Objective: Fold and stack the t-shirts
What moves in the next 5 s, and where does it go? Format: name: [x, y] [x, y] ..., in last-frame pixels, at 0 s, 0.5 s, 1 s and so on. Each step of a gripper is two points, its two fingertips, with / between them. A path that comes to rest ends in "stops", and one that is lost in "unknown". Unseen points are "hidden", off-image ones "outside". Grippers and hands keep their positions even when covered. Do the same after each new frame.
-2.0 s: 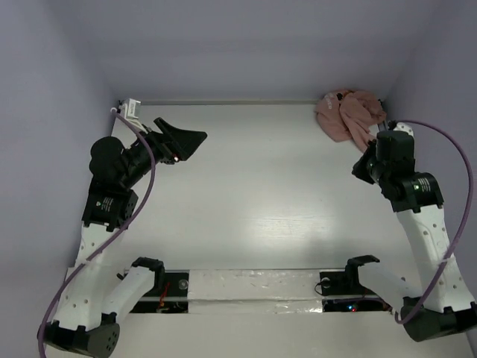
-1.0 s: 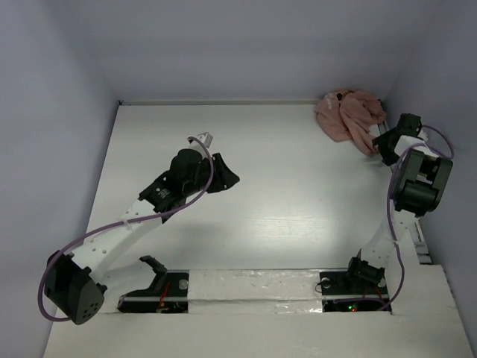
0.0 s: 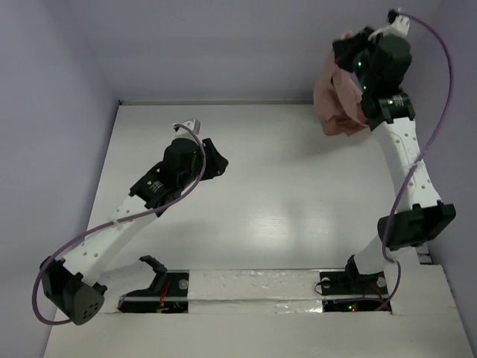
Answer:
pink printed t-shirt: [343, 95] [307, 130] [277, 198] [279, 184] [280, 151] [275, 209] [275, 220] [261, 180] [227, 81] [230, 156] [256, 159]
robot's left gripper: [216, 163]/[226, 161] [206, 167]/[220, 164] [210, 228]/[228, 225] [228, 197]/[230, 197] [175, 68]/[177, 68] [186, 92]/[189, 92] [183, 198]/[206, 193] [205, 188]/[206, 188] [96, 19]/[98, 17] [159, 58]/[161, 57] [191, 128]/[211, 122]
robot's right gripper: [341, 42]/[341, 42] outside [339, 90]/[339, 90] [351, 88]/[351, 88] [389, 69]/[389, 69] [345, 174]/[345, 174] [341, 176]/[341, 176] [340, 174]/[340, 174] [400, 98]/[400, 98] [347, 131]/[347, 131] [334, 184]/[334, 184]

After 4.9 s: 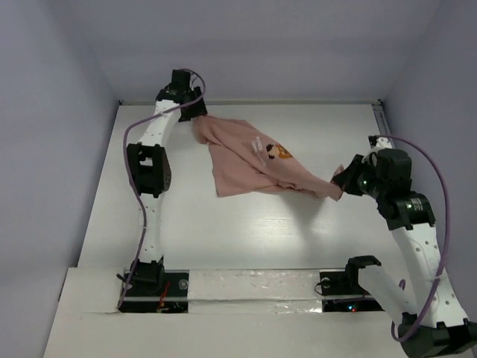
pink printed t-shirt: [256, 160] [256, 159] [256, 159] [256, 159] [256, 161] [231, 182] [221, 187] stops
robot's left gripper: [191, 118]/[203, 114] [211, 175]/[220, 171] [217, 205]/[226, 197] [222, 195]/[226, 190] [216, 193]/[217, 192] [144, 148]/[145, 147] [142, 166]/[144, 165] [151, 168]/[153, 167] [149, 165]/[151, 163] [154, 178]/[156, 177] [155, 178]/[157, 176]
robot's right gripper: [334, 176]/[334, 176] [333, 183]/[333, 183] [331, 185]/[331, 185] [330, 187]/[330, 187] [329, 188]/[329, 188] [298, 231]/[316, 233] [288, 232]/[306, 239] [279, 187]/[283, 188] [295, 213]/[302, 215] [291, 255]/[302, 258] [286, 258]/[294, 262]

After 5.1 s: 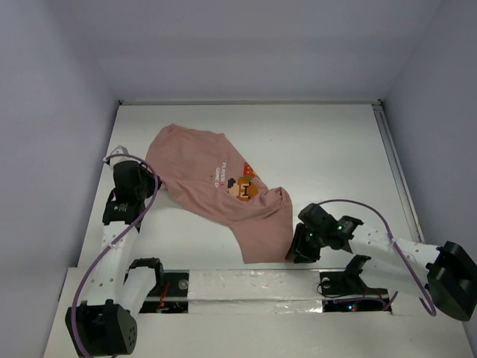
pink printed t-shirt: [221, 189] [221, 189] [236, 166] [249, 115] [248, 163] [253, 99] [265, 90] [248, 164] [243, 172] [241, 170] [240, 167]
robot's left gripper: [156, 178]/[158, 176] [157, 178]/[158, 177] [157, 103]/[159, 102] [61, 17]/[62, 15] [148, 82]/[150, 81] [148, 26]/[149, 24] [142, 91]/[144, 90] [162, 183]/[164, 182] [158, 200]/[159, 199] [149, 203]/[150, 201] [146, 200]/[153, 190]
robot's right gripper: [287, 258]/[294, 261] [290, 258]/[290, 258] [326, 140]/[326, 140] outside [345, 27]/[345, 27] [362, 18]/[362, 18] [358, 88]/[358, 88] [327, 203]/[327, 203] [322, 194]/[322, 194] [309, 159]/[309, 159] [301, 148]/[306, 150]

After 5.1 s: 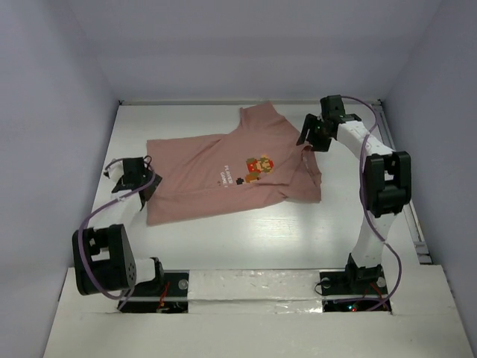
robot's left gripper: [142, 199]/[154, 182] [153, 215]/[162, 199] [157, 222]/[162, 212] [159, 210]/[160, 208] [156, 218]/[163, 206] [157, 191]/[159, 189] [168, 198]/[169, 197] [169, 201]/[170, 200] [171, 200]/[172, 199] [188, 192]/[189, 191] [234, 193]/[235, 192]
robot's right gripper: [298, 144]/[311, 149] [313, 197]/[320, 202] [318, 198]/[323, 202] [325, 192]/[325, 192] [333, 191]/[335, 192] [314, 176]/[314, 176] [294, 180]/[298, 183] [291, 183]/[291, 184] [271, 157]/[271, 157] [263, 156]/[270, 157] [310, 186]/[310, 186]

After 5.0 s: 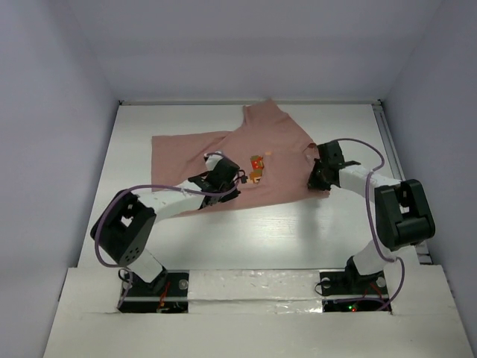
pink printed t-shirt: [243, 164] [248, 171] [248, 172] [248, 172] [248, 172] [248, 172] [248, 172] [248, 172] [248, 172] [247, 173] [245, 178]
robot's left gripper: [234, 193]/[235, 192] [217, 185]/[220, 184] [170, 133]/[176, 129] [166, 137]/[174, 133] [167, 135]/[170, 133] [167, 138]/[168, 137] [169, 138]/[170, 138] [169, 138]/[170, 138] [169, 138]/[170, 138] [162, 131]/[164, 131] [157, 145]/[159, 144]
robot's right gripper: [310, 187]/[310, 187] [317, 205]/[317, 205] [320, 175]/[324, 177] [310, 173]/[313, 174] [307, 176]/[309, 177] [290, 114]/[297, 117] [289, 107]/[297, 112] [285, 107]/[290, 111] [289, 111]/[289, 111] [312, 102]/[312, 102] [319, 136]/[319, 136]

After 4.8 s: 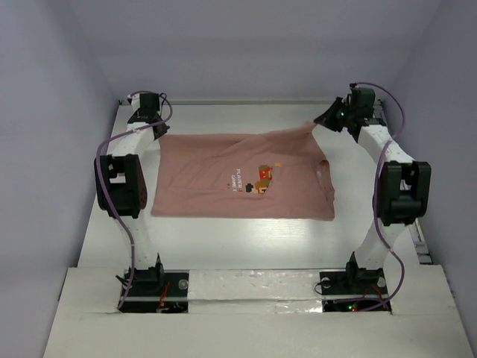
pink printed t-shirt: [245, 175] [244, 186] [244, 187] [244, 187] [244, 187] [244, 187] [244, 188] [244, 188] [244, 188] [244, 188] [245, 184]
robot's left gripper: [158, 134]/[160, 133] [155, 156]/[157, 155] [156, 174]/[159, 172] [149, 165]/[156, 159] [171, 171]/[178, 166] [172, 173]/[179, 169] [174, 172]/[180, 168] [179, 172]/[185, 168] [173, 158]/[179, 153] [171, 165]/[178, 161] [163, 166]/[169, 162]
robot's right gripper: [316, 120]/[316, 120] [325, 162]/[325, 162] [324, 204]/[327, 206] [301, 182]/[304, 183] [289, 172]/[295, 174] [288, 184]/[288, 184] [270, 210]/[273, 210] [307, 169]/[308, 169] [318, 157]/[322, 159] [316, 157]/[318, 158] [326, 150]/[326, 150]

